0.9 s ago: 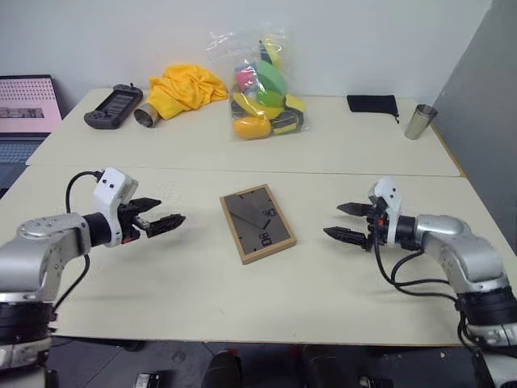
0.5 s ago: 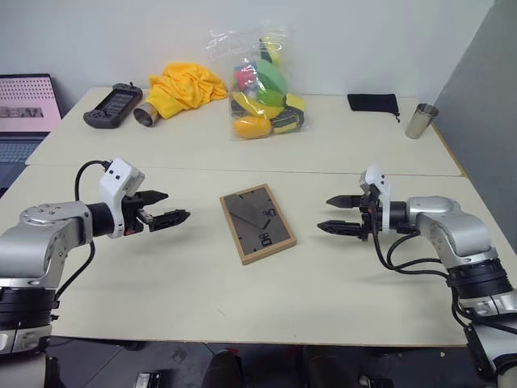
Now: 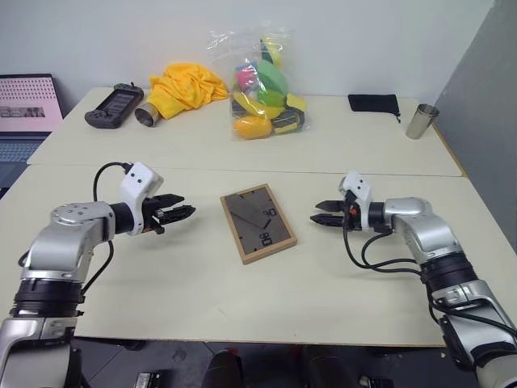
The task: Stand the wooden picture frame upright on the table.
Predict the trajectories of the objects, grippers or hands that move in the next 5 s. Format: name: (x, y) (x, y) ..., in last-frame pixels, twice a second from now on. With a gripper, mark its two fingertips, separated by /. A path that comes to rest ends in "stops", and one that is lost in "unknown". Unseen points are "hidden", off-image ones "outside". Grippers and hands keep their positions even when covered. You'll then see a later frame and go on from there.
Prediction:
wooden picture frame: (258, 223) (254, 225) (253, 226) (249, 226) (244, 227) (242, 228) (243, 227) (247, 220) (248, 210) (248, 200) (249, 199)
left gripper: (195, 209)/(184, 198) (217, 210)/(213, 204) (226, 211)/(225, 207) (226, 209)/(225, 206) (209, 224)/(205, 220) (204, 239)/(199, 239) (221, 239)/(214, 241) (239, 235)/(232, 239) (245, 231)/(238, 235) (251, 227)/(244, 231) (253, 228)/(246, 232)
right gripper: (309, 217)/(315, 206) (288, 231)/(291, 226) (279, 240)/(281, 238) (275, 248)/(276, 245) (284, 245)/(285, 243) (286, 242)/(288, 239) (274, 241)/(275, 238) (259, 236)/(262, 233) (256, 216)/(261, 211) (253, 196)/(260, 189) (238, 197)/(249, 189)

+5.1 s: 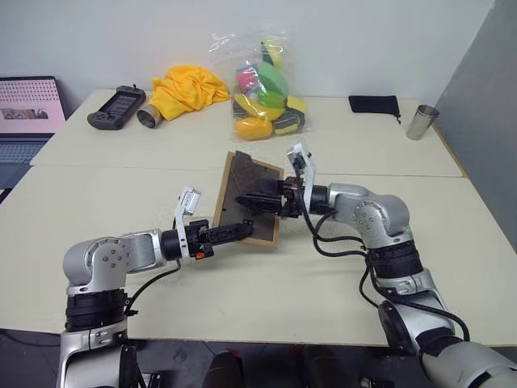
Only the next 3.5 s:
wooden picture frame: (249, 199) (252, 209) (246, 207) (251, 205) (260, 201) (266, 159) (263, 179) (263, 179)
left gripper: (253, 229)/(246, 233) (254, 235)/(247, 240) (247, 228)/(241, 235) (254, 226)/(247, 233) (226, 192)/(220, 204) (213, 209)/(189, 198) (217, 204)/(190, 188) (214, 201)/(188, 187)
right gripper: (235, 199)/(246, 190) (270, 221)/(280, 201) (284, 223)/(290, 187) (276, 213)/(275, 188) (277, 208)/(272, 189) (269, 185)/(279, 174) (263, 200)/(273, 193) (302, 230)/(316, 208)

